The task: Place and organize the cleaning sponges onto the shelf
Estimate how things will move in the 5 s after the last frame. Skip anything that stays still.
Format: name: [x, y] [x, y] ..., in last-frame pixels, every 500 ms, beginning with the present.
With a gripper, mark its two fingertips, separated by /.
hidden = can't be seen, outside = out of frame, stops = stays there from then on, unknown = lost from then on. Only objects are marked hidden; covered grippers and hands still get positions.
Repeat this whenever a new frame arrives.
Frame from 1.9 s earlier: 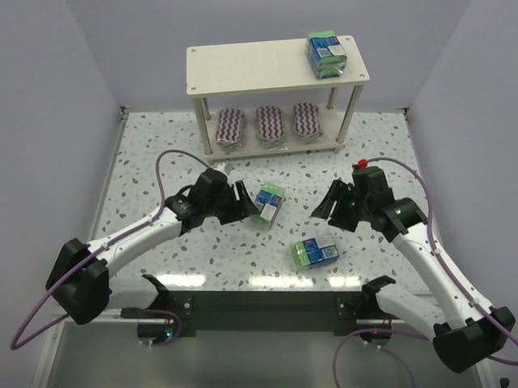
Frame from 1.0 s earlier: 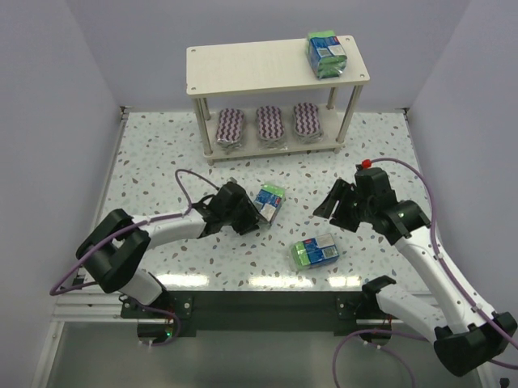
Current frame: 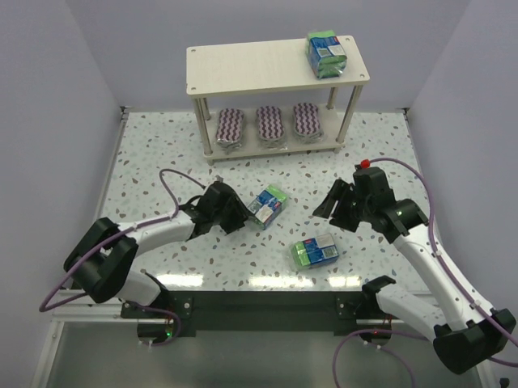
green sponge pack with blue label: [267, 207] [269, 206] [274, 204] [266, 169] [246, 121] [222, 76] [211, 58] [214, 61] stops
robot's left gripper: [244, 224]/[254, 216] [247, 218]/[257, 210] [257, 212]/[259, 210] [251, 195]/[251, 195] [218, 97]/[218, 97] [204, 72]/[204, 72] [206, 70]/[206, 70] [210, 73]/[211, 63] [203, 83]/[210, 61] [264, 196]/[275, 194] [288, 249]/[301, 251]
robot's right gripper: [315, 213]/[330, 220] [315, 212]/[330, 220] [315, 212]/[330, 220] [316, 212]/[331, 220] [315, 210]/[330, 218] [315, 208]/[330, 216] [315, 208]/[330, 215] [315, 208]/[330, 215] [315, 207]/[332, 215] [327, 209]/[346, 219] [335, 221]/[348, 229]

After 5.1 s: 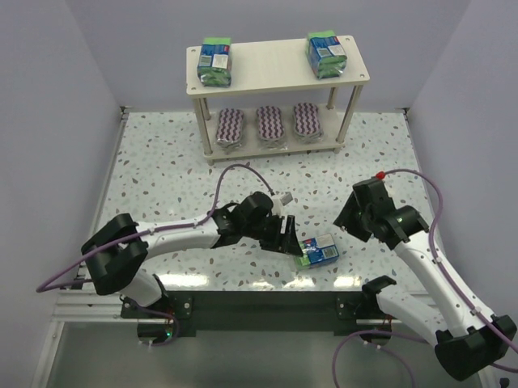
green sponge pack with blue label: [315, 252] [315, 252] [320, 249] [300, 179] [286, 58] [279, 44] [276, 43] [275, 48] [274, 61] stops
robot's left gripper: [288, 250]/[302, 253] [291, 251]/[307, 252] [302, 247]/[303, 247] [280, 192]/[281, 192] [273, 80]/[273, 80] [275, 64]/[275, 64] [272, 61]/[272, 60] [271, 64]/[272, 61] [272, 69]/[274, 53] [265, 84]/[271, 59] [245, 106]/[262, 99]
robot's right gripper: [335, 222]/[348, 230] [335, 224]/[346, 231] [335, 223]/[345, 229] [343, 195]/[351, 201] [342, 195]/[349, 201] [343, 198]/[350, 204] [342, 200]/[349, 206] [341, 200]/[348, 206] [341, 200]/[349, 207] [340, 199]/[349, 207] [330, 194]/[353, 209]

